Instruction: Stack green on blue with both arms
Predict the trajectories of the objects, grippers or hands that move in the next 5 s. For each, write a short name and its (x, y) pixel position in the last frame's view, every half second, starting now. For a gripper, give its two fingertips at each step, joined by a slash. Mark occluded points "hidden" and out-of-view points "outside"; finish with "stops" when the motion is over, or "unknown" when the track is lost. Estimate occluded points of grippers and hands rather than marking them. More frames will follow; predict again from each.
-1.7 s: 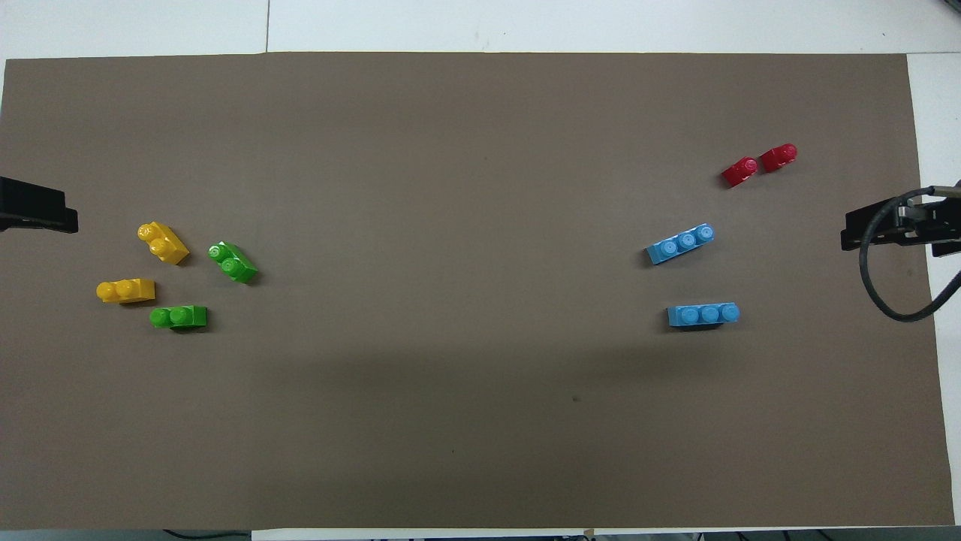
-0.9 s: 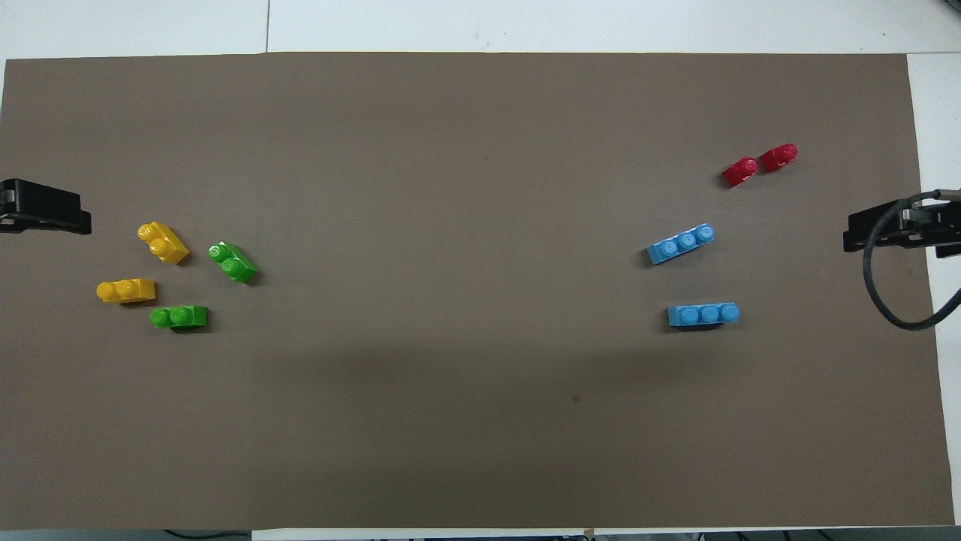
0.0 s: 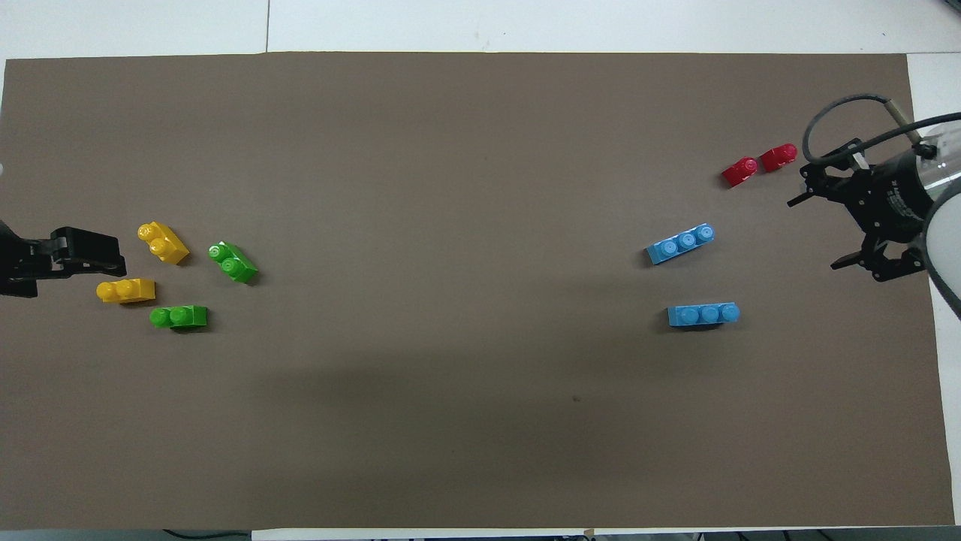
long blue brick: (680, 243) (680, 243) (680, 243) (680, 243) (680, 243) (680, 243) (679, 242) (660, 237) (601, 233) (528, 244) (495, 257)
robot's left gripper: (116, 266)/(32, 286) (154, 283)/(85, 322) (189, 272)/(133, 311) (215, 247)/(171, 288) (224, 238)/(188, 281) (233, 231)/(200, 274) (239, 235)/(208, 274) (236, 229)/(207, 267) (235, 233)/(211, 264) (227, 241)/(216, 256) (217, 235)/(204, 251)
robot's right gripper: (836, 260)/(795, 203) (796, 242)/(764, 190) (750, 229)/(722, 181) (724, 239)/(701, 192) (714, 247)/(694, 201) (702, 251)/(685, 216) (694, 244)/(684, 227) (684, 239)/(675, 222) (612, 237)/(606, 217) (536, 252)/(532, 232) (506, 264)/(504, 244)

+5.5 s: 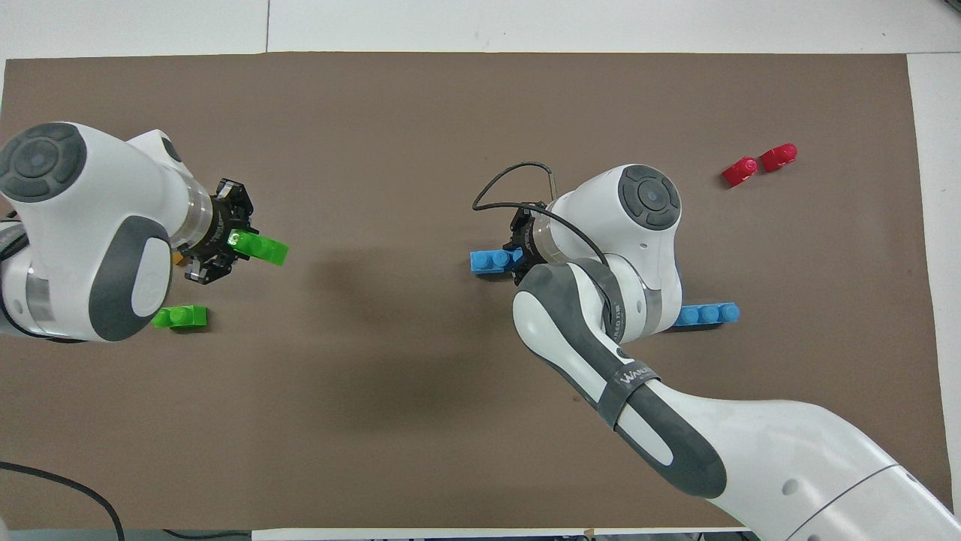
green brick: (257, 246) (353, 263) (410, 278) (434, 284) hidden hidden hidden hidden hidden hidden hidden
robot's left gripper: (250, 231)/(242, 252) (339, 253)/(340, 275) (395, 273)/(401, 294) (428, 276)/(435, 297) (460, 271)/(463, 292) (470, 263)/(473, 283) (471, 262)/(474, 282) (469, 257)/(471, 277) (465, 250)/(468, 270) (465, 249)/(468, 271) (462, 232)/(462, 286)

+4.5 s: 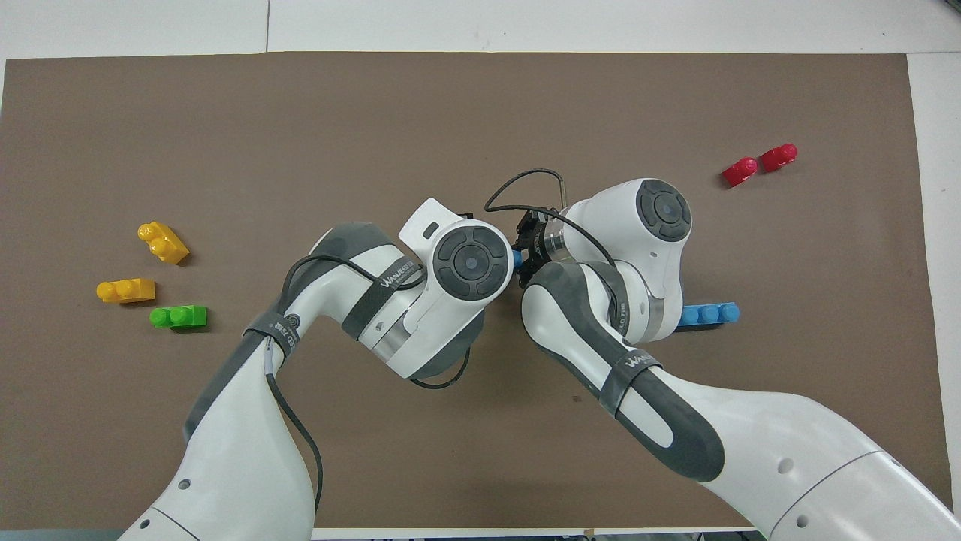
robot's left gripper: (465, 248)/(467, 273) (460, 230)/(459, 284) (394, 187)/(390, 243) (319, 163)/(300, 217) (228, 170)/(185, 216) (175, 192)/(112, 223) (127, 225)/(49, 240) (114, 241)/(31, 249) (105, 237)/(22, 248) (104, 251)/(20, 261) (94, 257)/(8, 268)
robot's right gripper: (513, 269)/(513, 250) (515, 266)/(515, 248) (519, 280)/(518, 232) (537, 274)/(537, 222) (611, 251)/(597, 196) (736, 228)/(680, 190) (861, 242)/(781, 232) (893, 256)/(808, 248) (919, 253)/(830, 244) stops

